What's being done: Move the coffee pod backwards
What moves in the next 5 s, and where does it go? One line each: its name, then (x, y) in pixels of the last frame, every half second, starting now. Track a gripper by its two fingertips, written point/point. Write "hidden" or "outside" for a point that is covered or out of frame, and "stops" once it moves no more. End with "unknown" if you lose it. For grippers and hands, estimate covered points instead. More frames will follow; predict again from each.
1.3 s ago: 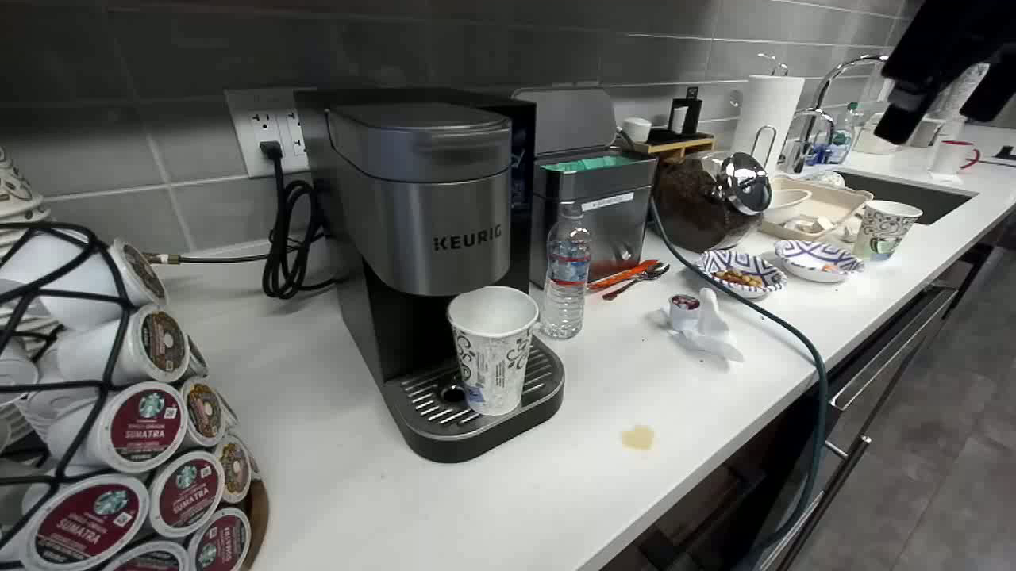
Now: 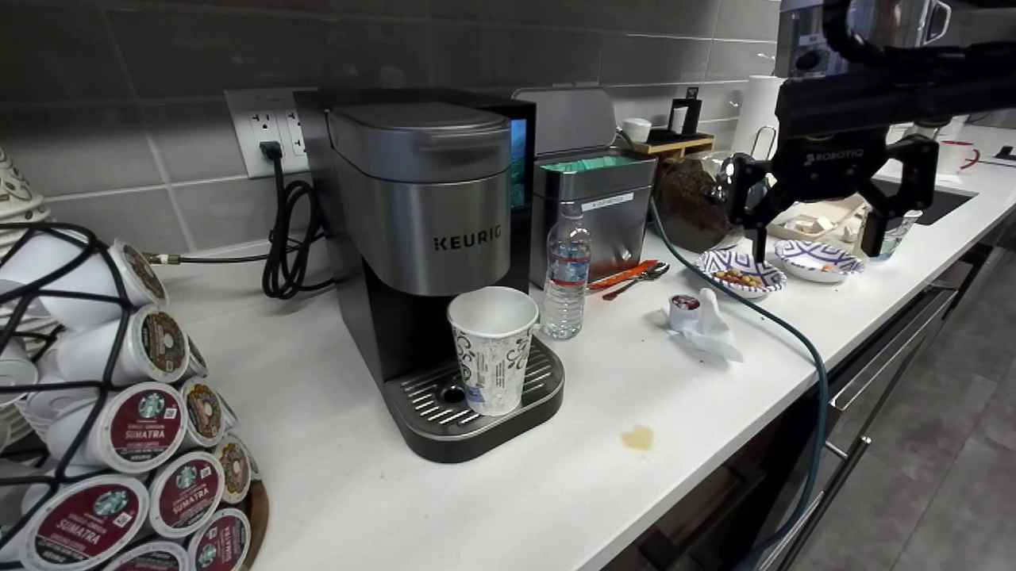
gripper: (865, 249)/(762, 256) (809, 298)/(718, 292) (726, 297)/(665, 277) (735, 293)/(667, 283) (697, 296)/(634, 282) (697, 288)/(643, 276) (703, 270)/(653, 261) (718, 277)/(668, 280) (716, 296)/(668, 302) (708, 302)/(666, 307) (706, 299)/(664, 304)

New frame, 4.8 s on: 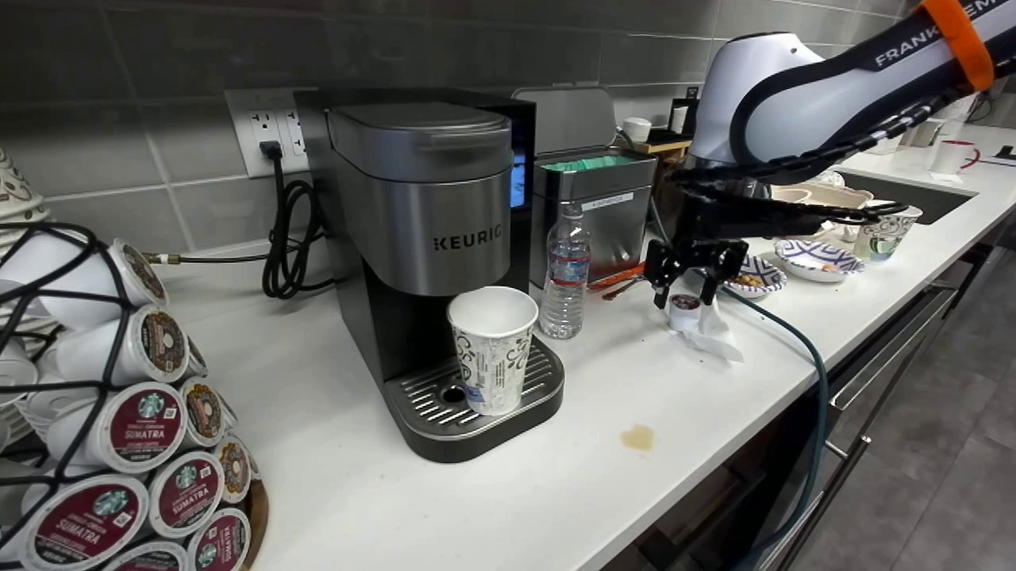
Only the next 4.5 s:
white coffee pod with maroon lid: (684, 312) (684, 312) (684, 312) (671, 298) (645, 295) (619, 298) (609, 297) stops
gripper: (705, 301)/(662, 305) (705, 299)/(668, 304) (698, 301)/(671, 305) (687, 288)/(659, 290) (659, 283)/(633, 285) (633, 286)/(608, 289) (622, 284)/(597, 287) (630, 282)/(591, 286) (667, 265)/(617, 270) (736, 246)/(684, 244)

